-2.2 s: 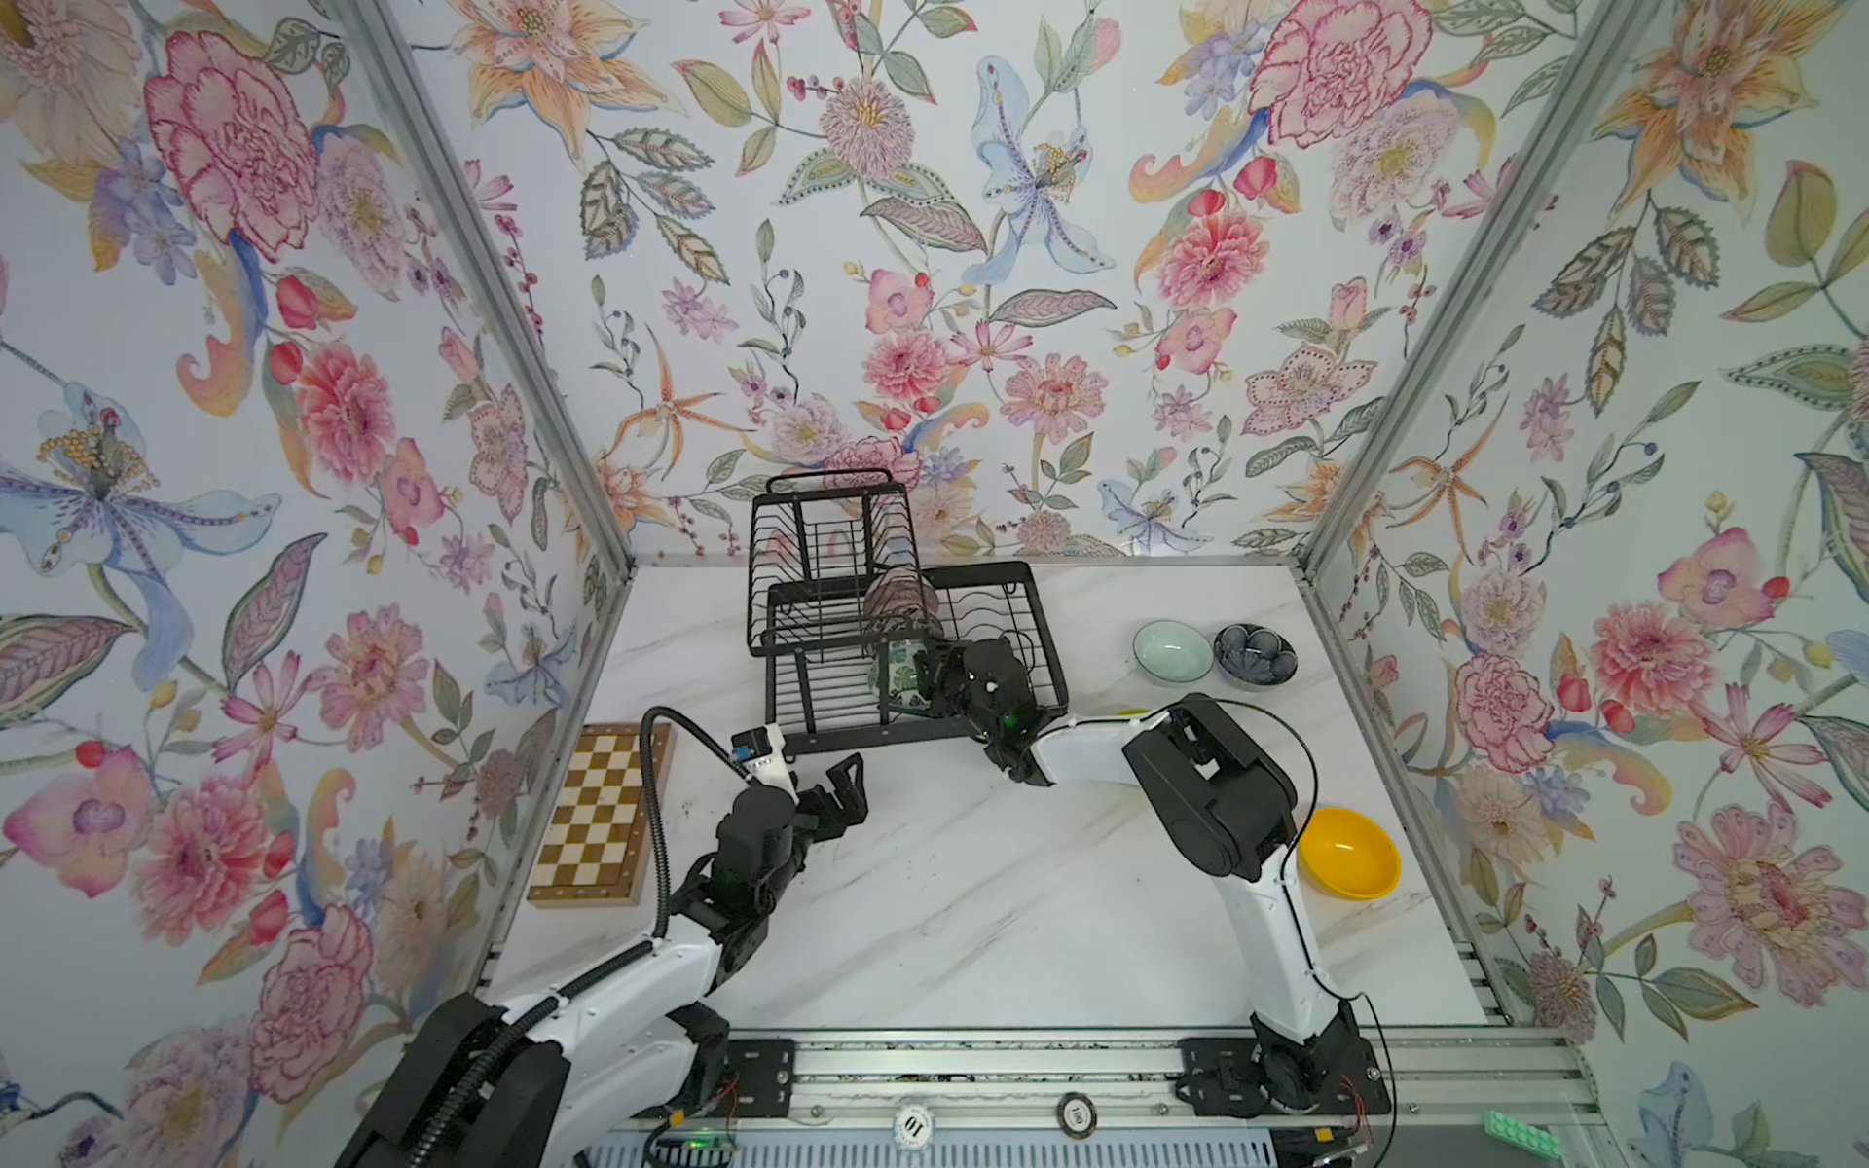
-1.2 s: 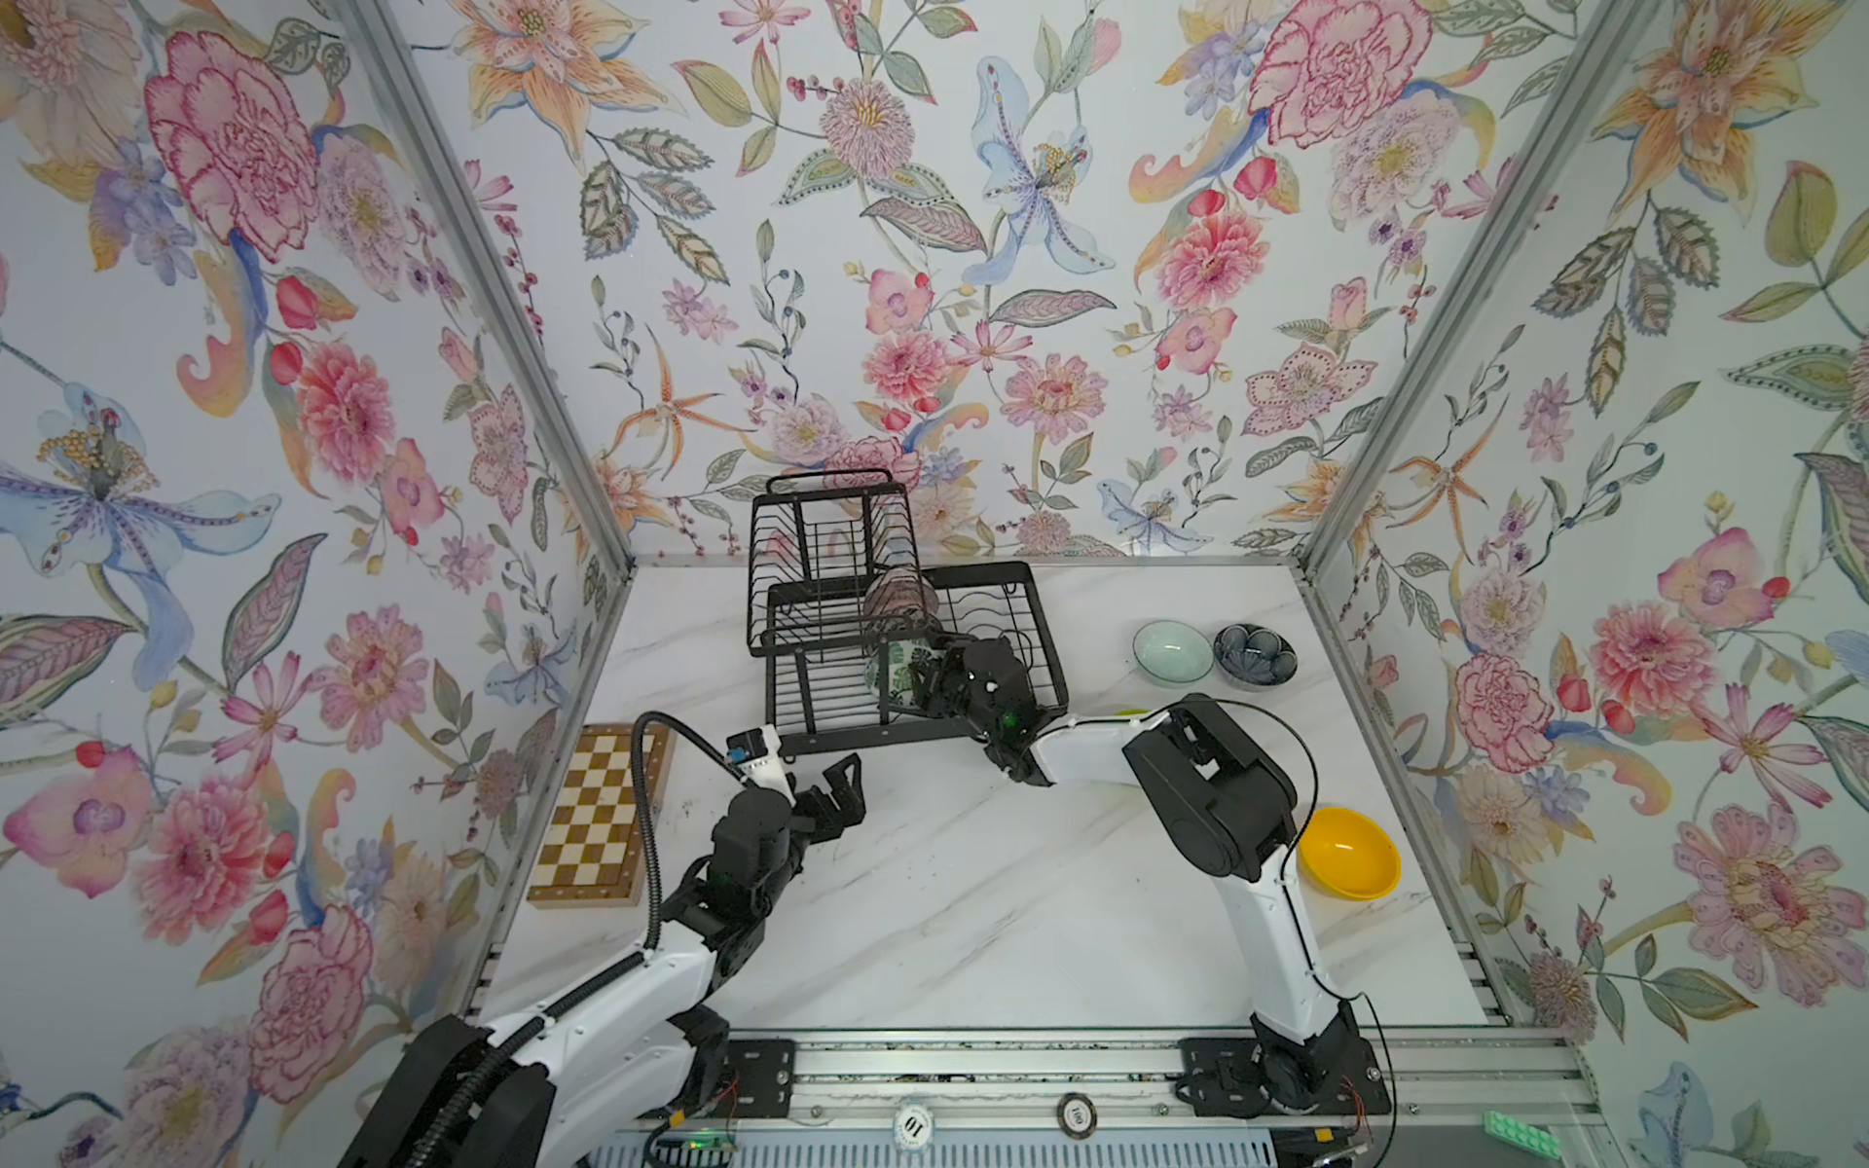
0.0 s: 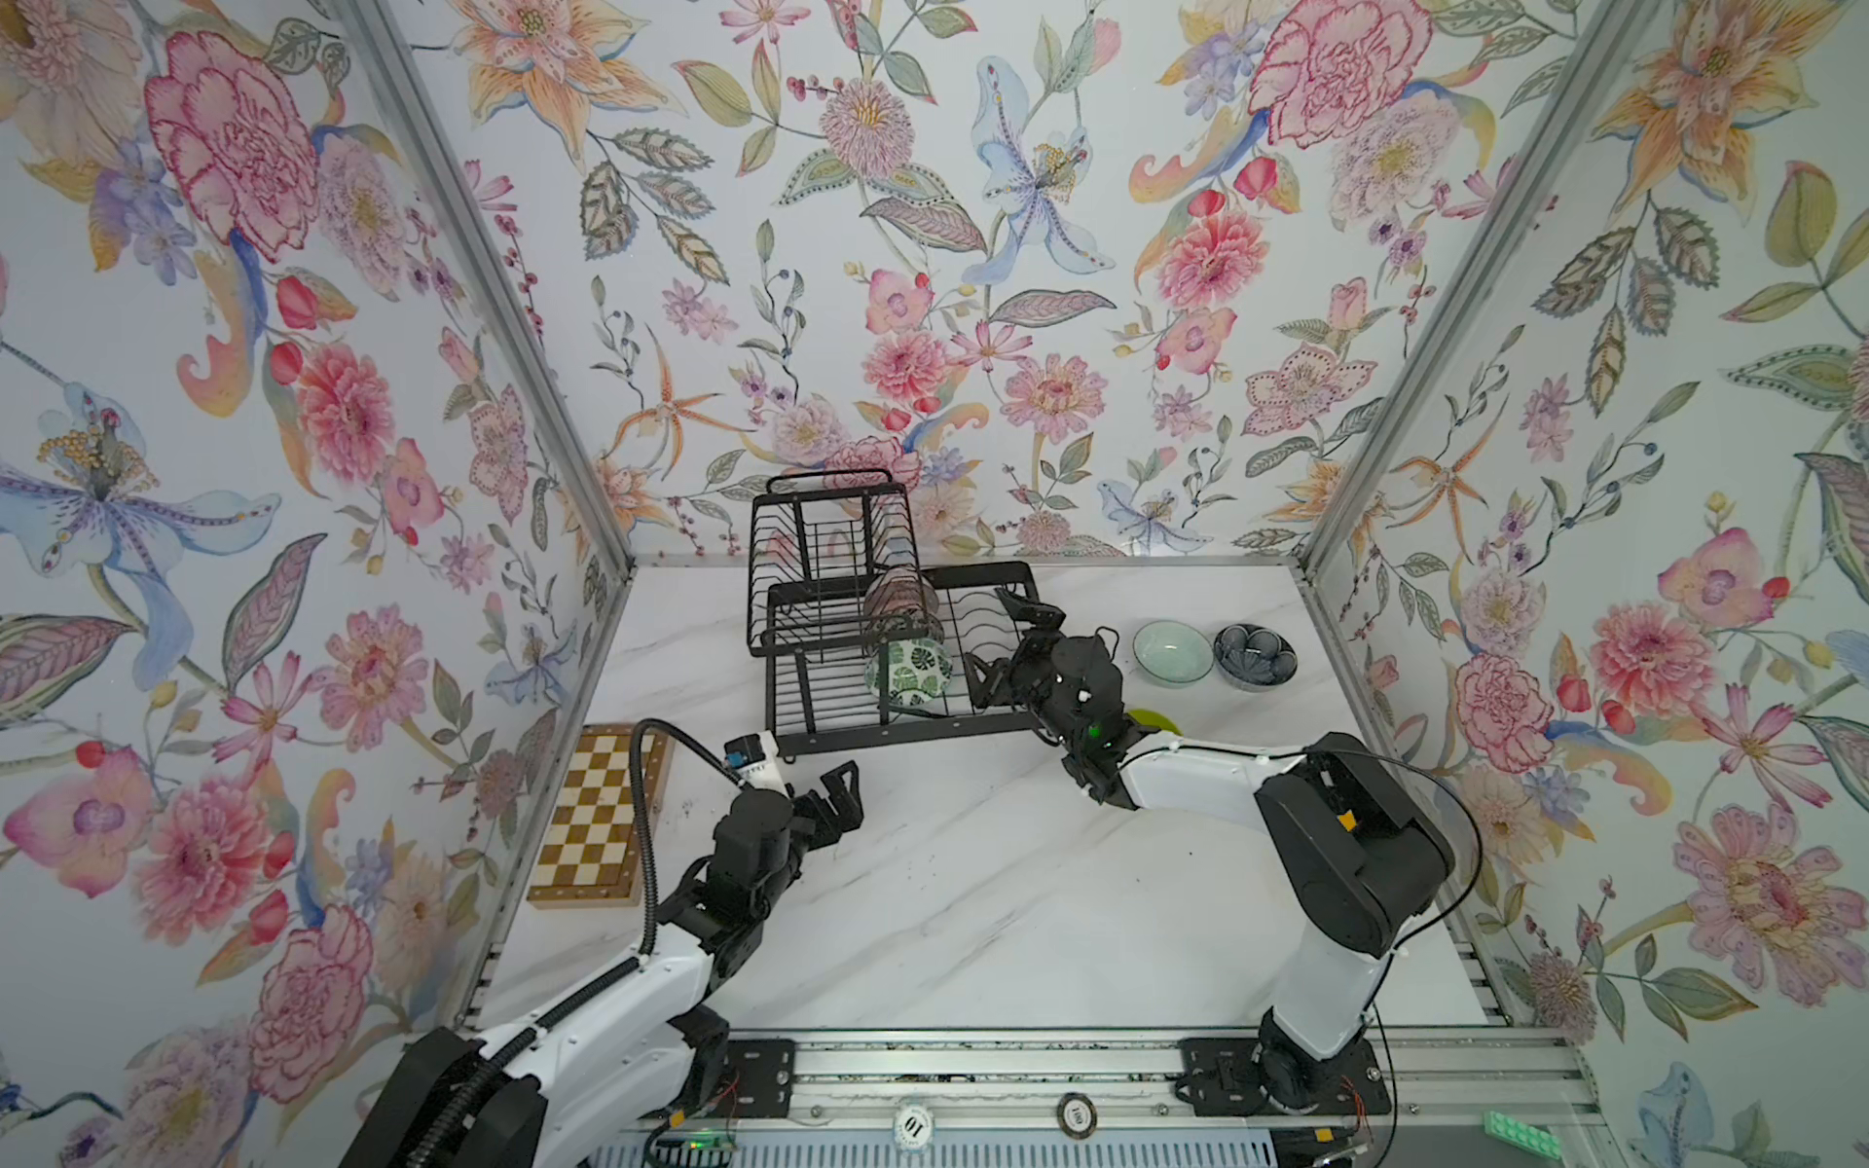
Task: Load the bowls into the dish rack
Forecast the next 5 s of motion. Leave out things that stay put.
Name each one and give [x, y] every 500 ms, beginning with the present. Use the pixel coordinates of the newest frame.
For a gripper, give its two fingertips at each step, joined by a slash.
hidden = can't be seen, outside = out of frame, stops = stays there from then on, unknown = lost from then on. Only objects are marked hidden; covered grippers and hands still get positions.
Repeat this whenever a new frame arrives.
lime green bowl: [1145, 748] [1145, 748] [1145, 748] [1145, 748] [1145, 748] [1142, 745] [1157, 721] [1137, 677] [1110, 680] [1090, 670] [1077, 643]
robot's left gripper: [793, 788]/[855, 768] [841, 752]/[907, 743] [935, 729]/[1004, 733] [1020, 714]/[1088, 725] [1033, 716]/[1100, 731] [1032, 721]/[1099, 736] [1033, 725]/[1101, 743] [1058, 685]/[1123, 691] [1063, 687]/[1085, 685] [1058, 682]/[1068, 681] [1047, 671]/[1053, 670]
robot's right gripper: [998, 590]/[968, 651] [1109, 570]/[1092, 634] [1161, 612]/[1202, 668] [1151, 708]/[1219, 743] [1149, 743]/[1188, 763] [1164, 764]/[1174, 769] [1185, 738]/[1188, 740] [1173, 677]/[1176, 678] [1145, 677]/[1149, 677] [1133, 681]/[1137, 681] [1116, 668]/[1155, 676]

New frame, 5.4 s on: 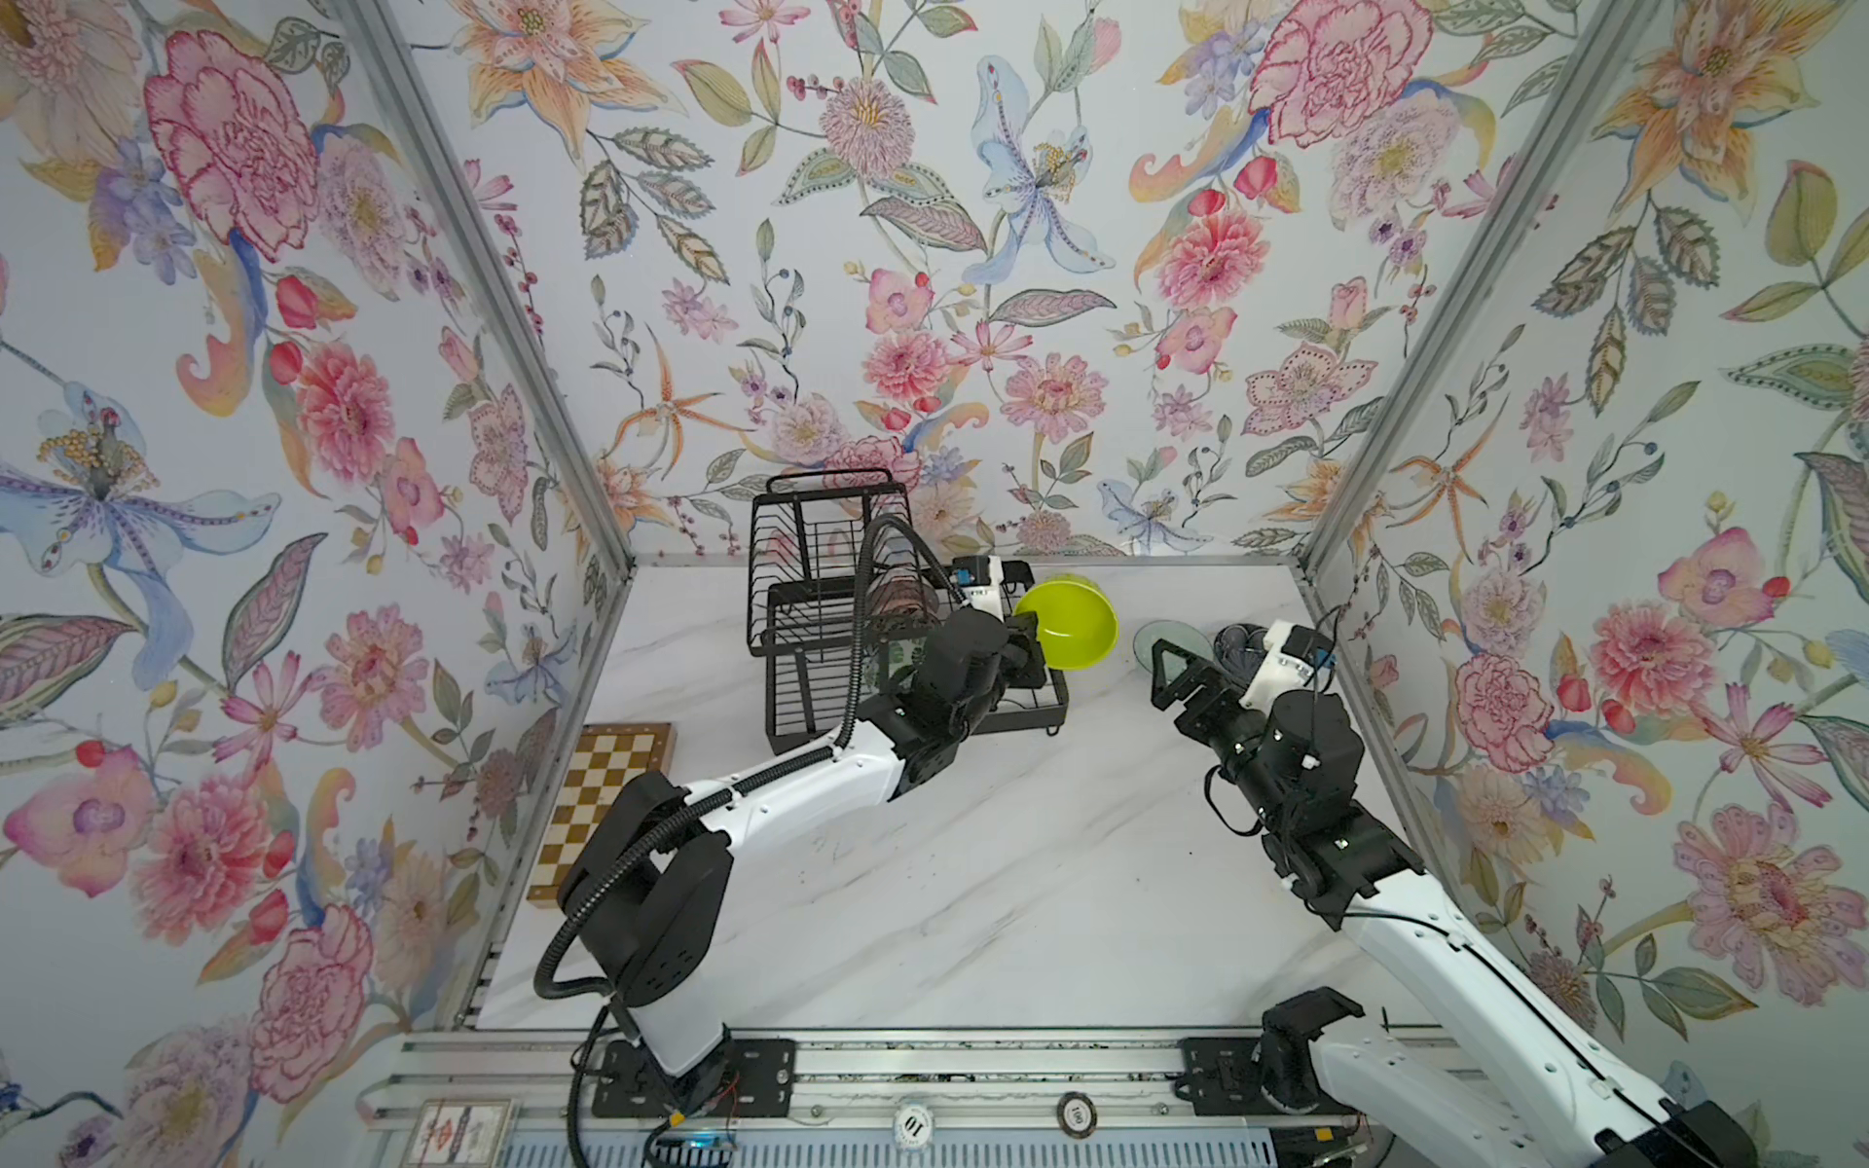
lime green bowl: [1066, 622] [1072, 593] [1118, 645] [1118, 650] [1114, 661] [1107, 657] [1106, 631] [1093, 595] [1057, 581] [1022, 582] [1000, 584]
robot's left gripper: [1027, 617]/[1034, 617] [1028, 583]/[1035, 583] [1072, 627]/[1079, 629] [1074, 631]/[1081, 632] [1069, 650]/[1075, 652] [1070, 648]/[1077, 650] [1047, 648]/[1081, 656] [991, 655]/[1069, 670] [925, 686]/[999, 694] [914, 703]/[985, 710] [915, 707]/[985, 715]
robot's right gripper: [1157, 645]/[1209, 675] [1251, 643]/[1255, 708] [1203, 635]/[1175, 701] [1164, 624]/[1124, 683] [1156, 621]/[1130, 651] [1134, 629]/[1130, 634] [1135, 605]/[1132, 608] [1129, 569]/[1126, 571] [1079, 539]/[1078, 542] [1030, 544]/[1029, 546] [1011, 555]/[1010, 558]

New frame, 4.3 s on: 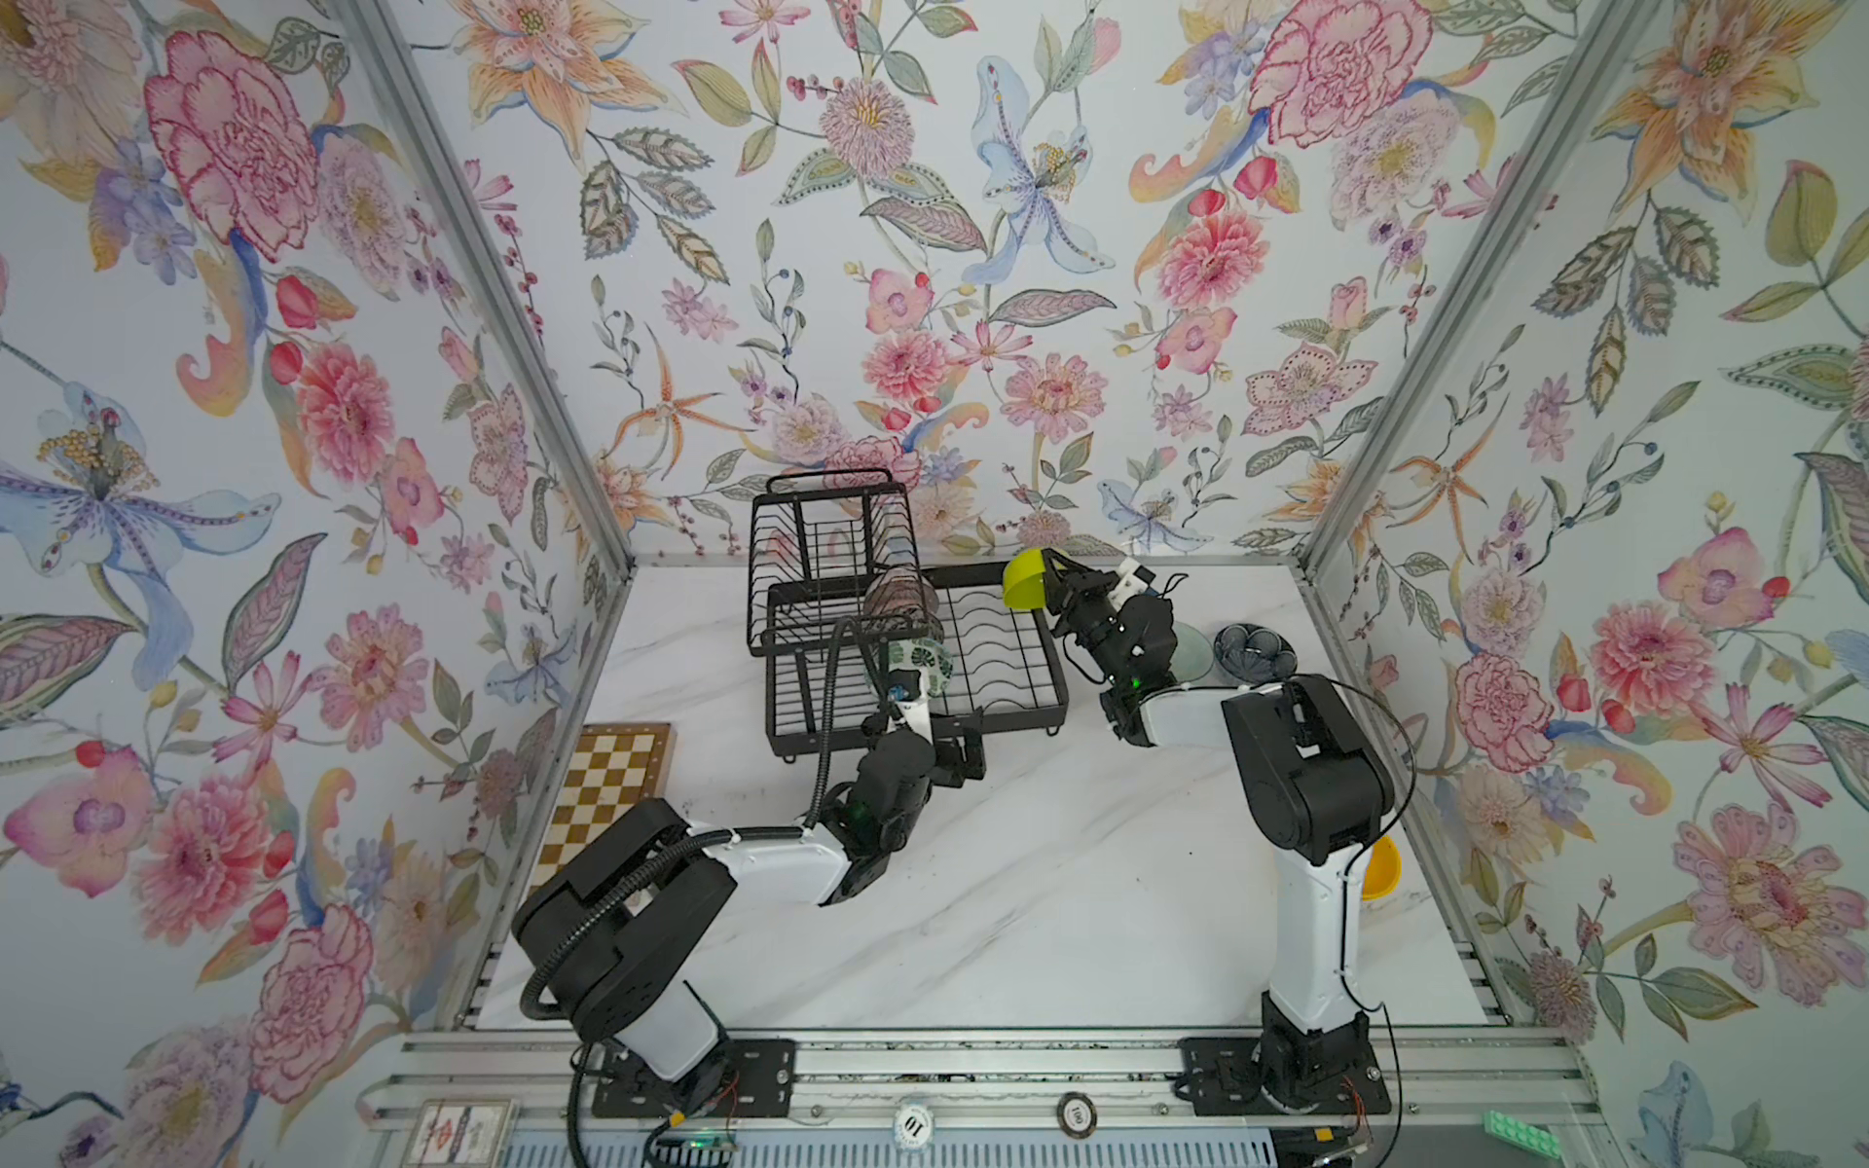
lime green bowl: [1031, 581] [1009, 583] [994, 583] [989, 581] [984, 578] [978, 581] stops
robot's right gripper: [1044, 550]/[1043, 553] [1018, 551]/[1017, 554] [1002, 555]/[1001, 557] [1000, 552]/[999, 555] [997, 549]/[996, 551] [992, 552]/[991, 555] [983, 561]/[982, 564] [984, 562]/[983, 566] [985, 562]/[982, 573] [986, 562]/[981, 582] [989, 562]/[982, 590]

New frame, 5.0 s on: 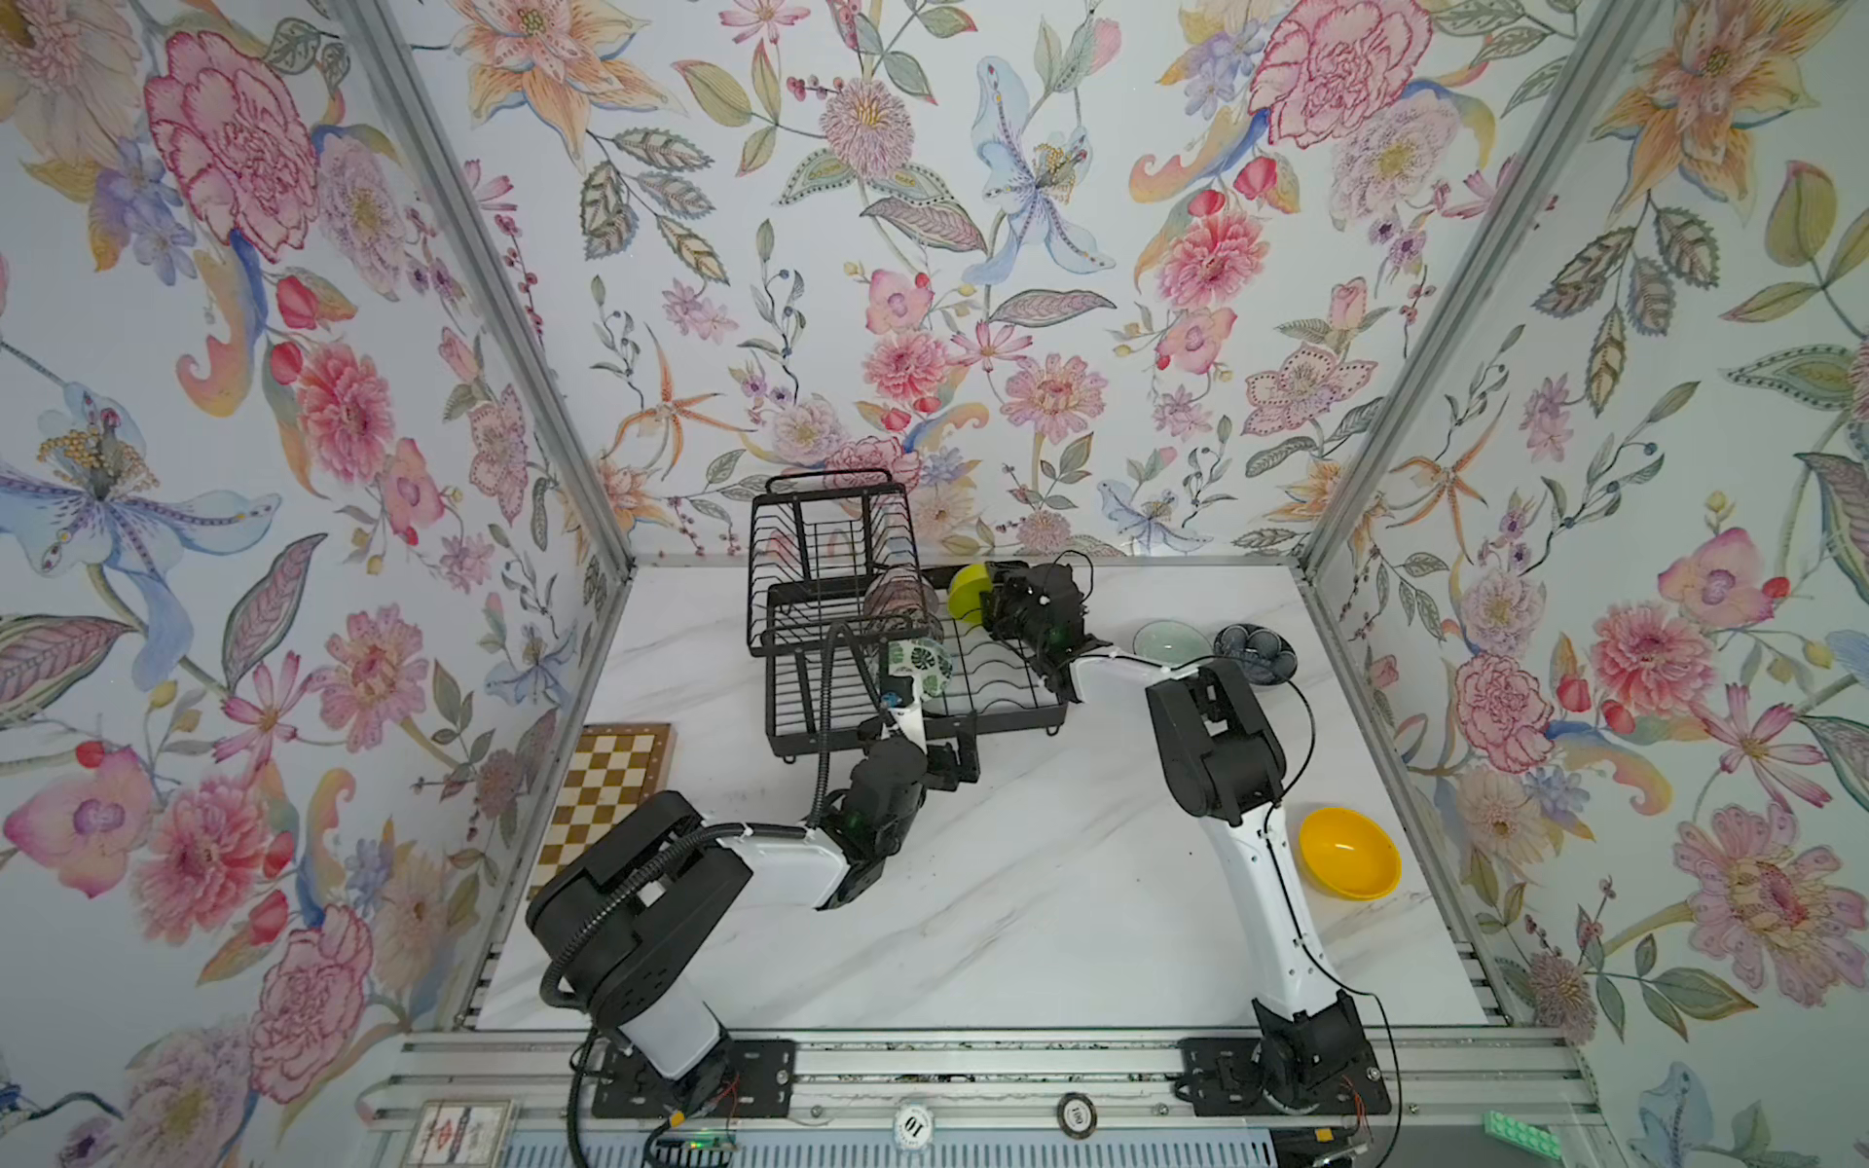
orange-yellow bowl: [1346, 853] [1346, 853] [1346, 853] [1346, 853] hidden [1346, 853] [1346, 853] [1345, 857] [1331, 833] [1278, 770] [1156, 770]
robot's left gripper: [903, 709]/[973, 715] [900, 704]/[971, 710] [895, 703]/[967, 709] [888, 704]/[961, 711] [920, 692]/[994, 703] [1050, 689]/[1121, 735] [1120, 730]/[1183, 789] [1126, 731]/[1188, 790] [1124, 733]/[1187, 791] [1028, 695]/[1095, 737] [922, 726]/[992, 746]
robot's right gripper: [989, 562]/[982, 590] [993, 557]/[985, 596] [996, 542]/[986, 599] [1012, 551]/[1003, 612] [1068, 552]/[1085, 614] [1220, 649]/[1269, 710] [1270, 764]/[1326, 823] [1289, 829]/[1318, 862] [1299, 823]/[1304, 829] [1231, 718]/[1235, 720] [1099, 759]/[1103, 760]

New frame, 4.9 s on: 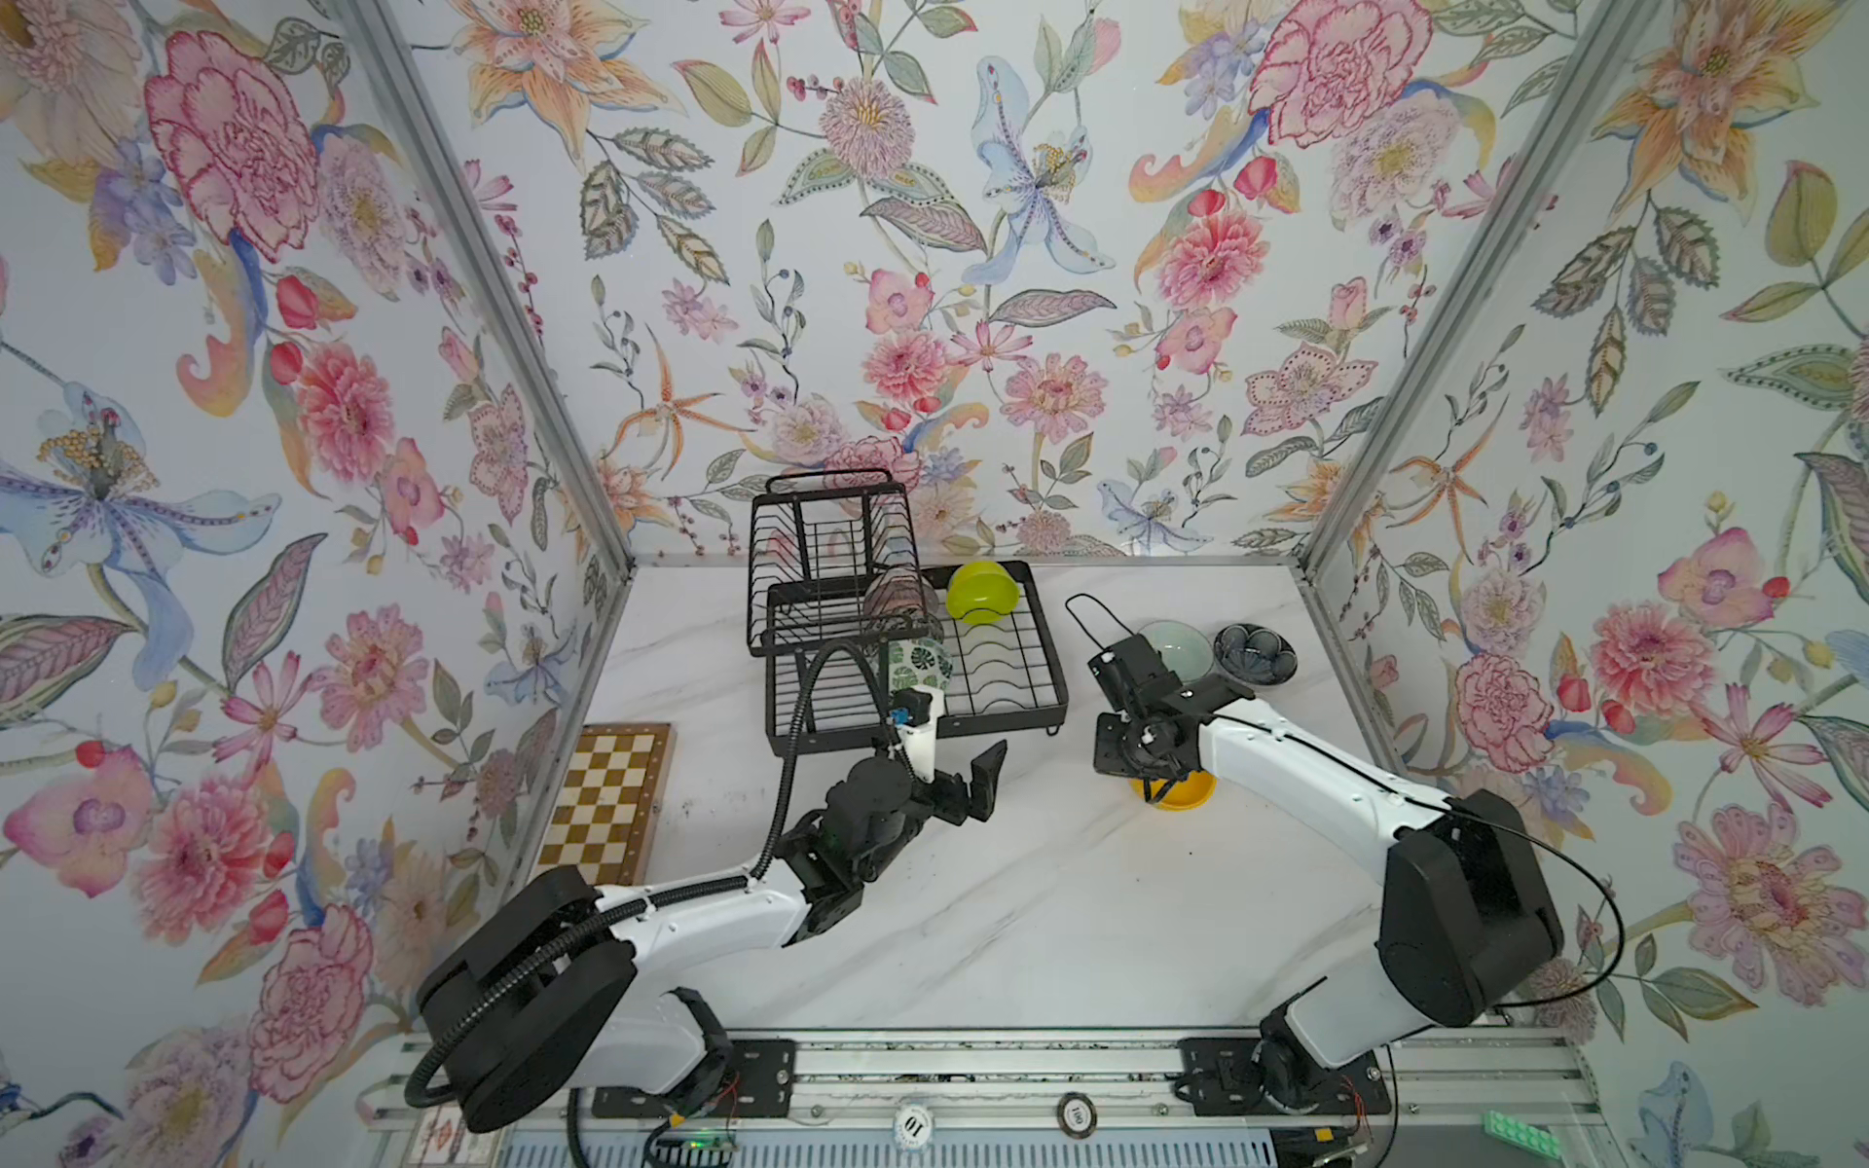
orange-yellow bowl: [1171, 768] [1098, 778] [1076, 780] [1075, 780] [1075, 780] [1075, 780] [1069, 780] [1083, 704] [1077, 678] [1070, 657] [1059, 655]
robot's left gripper: [934, 721]/[1004, 745] [887, 734]/[955, 742] [880, 741]/[948, 747] [897, 752]/[962, 765] [956, 777]/[1014, 803] [959, 793]/[1018, 819] [956, 792]/[1016, 816] [973, 717]/[1034, 734] [1000, 637]/[1043, 641] [1026, 641]/[1035, 641] [1016, 636]/[1024, 637]
robot's right gripper: [1123, 756]/[1127, 757] [1043, 778]/[1047, 778] [1026, 786]/[1038, 785] [1014, 767]/[1042, 765] [1098, 720]/[1172, 738] [1094, 780]/[1136, 795] [1092, 793]/[1102, 797] [1107, 707]/[1113, 709] [1100, 650]/[1106, 651] [1095, 653]/[1108, 655] [1087, 636]/[1148, 656]

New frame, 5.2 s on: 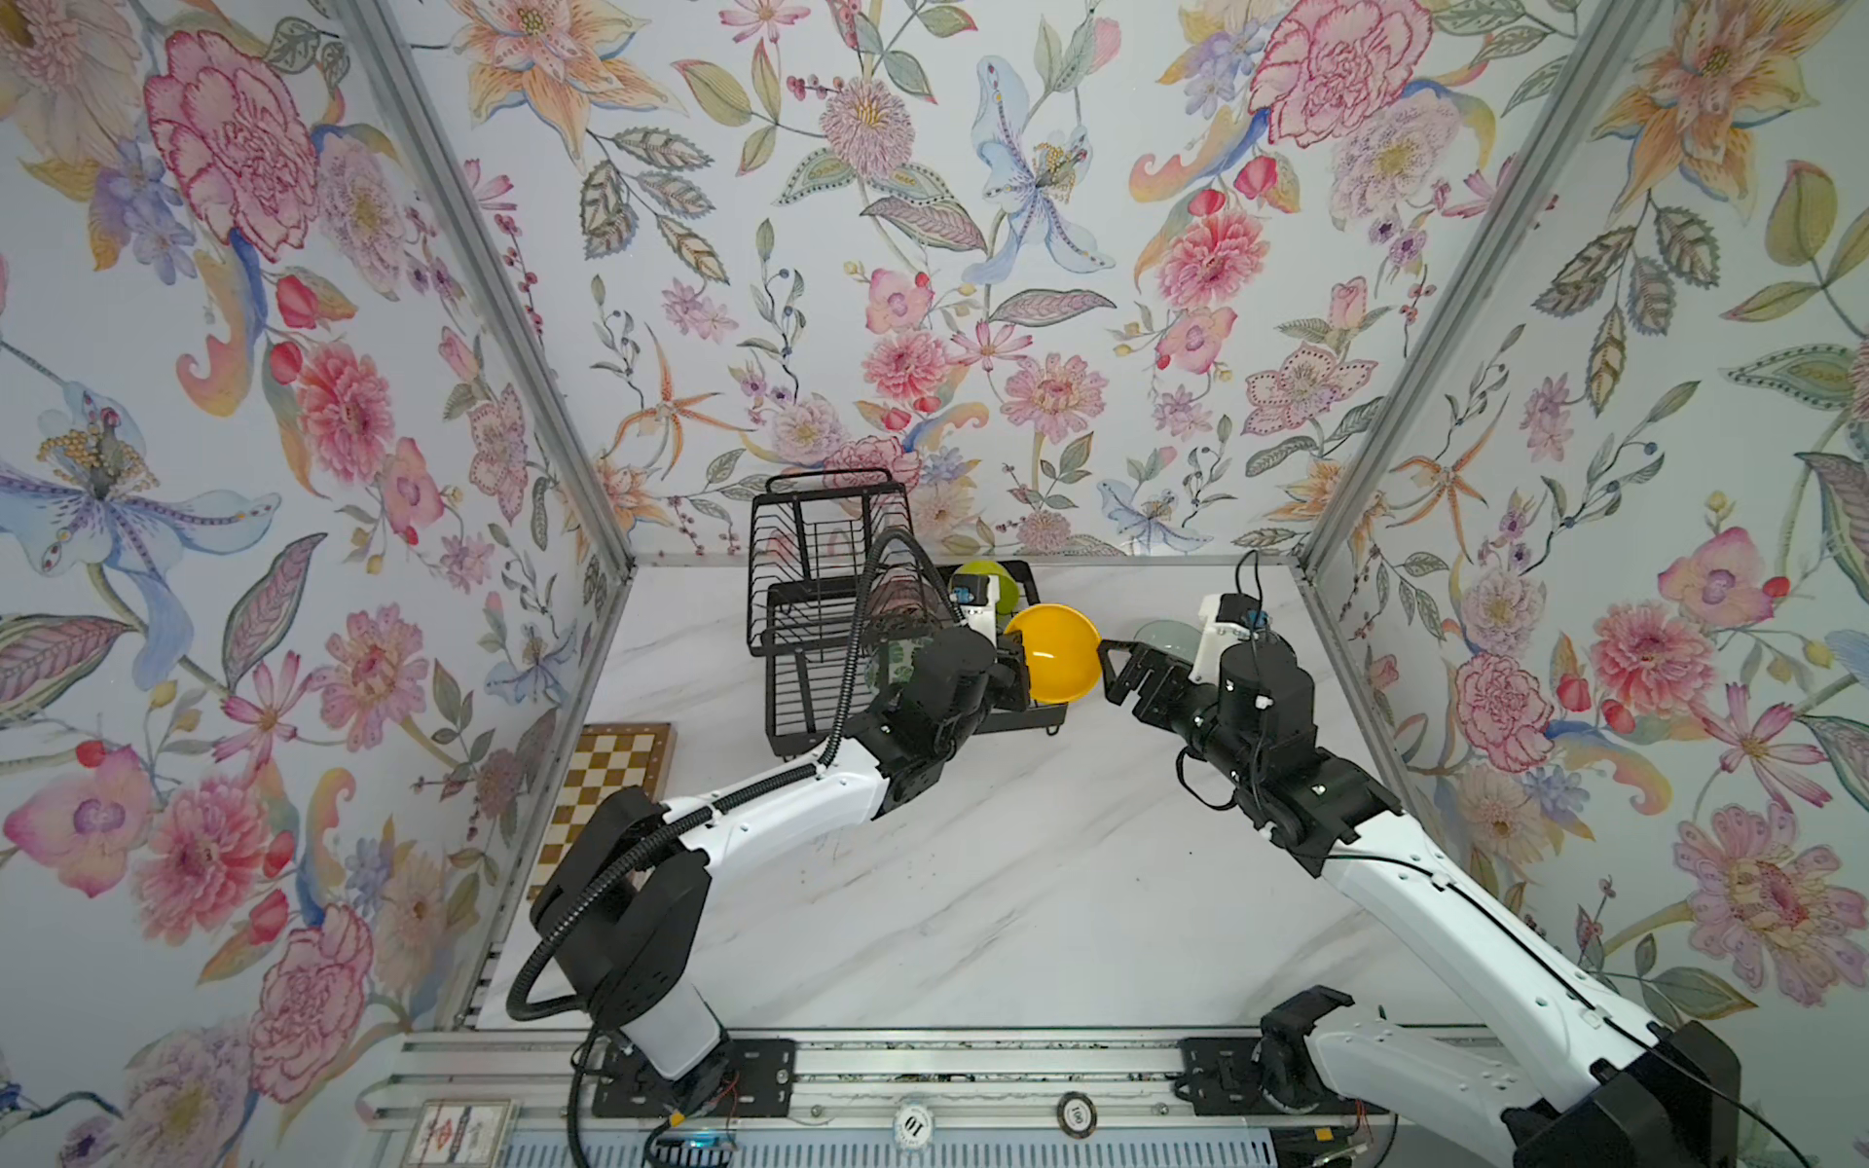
orange-yellow bowl: [1054, 654] [1053, 630] [1060, 606] [1095, 596] [1103, 606] [1097, 612] [1093, 608] [1106, 591] [1123, 570] [1137, 551] [1118, 546]
robot's left gripper: [1011, 634]/[1018, 635] [987, 602]/[995, 603] [1018, 591]/[1026, 592] [1052, 571]/[1060, 573] [1064, 586]/[1071, 587] [1055, 596]/[1062, 597] [1051, 593]/[1059, 595] [1051, 593]/[1058, 594] [1040, 581]/[1079, 588] [1023, 571]/[1105, 589] [975, 675]/[1047, 699]
robot's right gripper: [1105, 644]/[1165, 668] [1258, 663]/[1278, 728] [1230, 654]/[1212, 724] [1190, 572]/[1146, 638] [1167, 550]/[1120, 608] [1128, 558]/[1109, 580] [1109, 568]/[1105, 573] [1110, 568]/[1106, 572] [1137, 541]/[1133, 545] [1180, 513]/[1176, 517] [1114, 519]/[1112, 523]

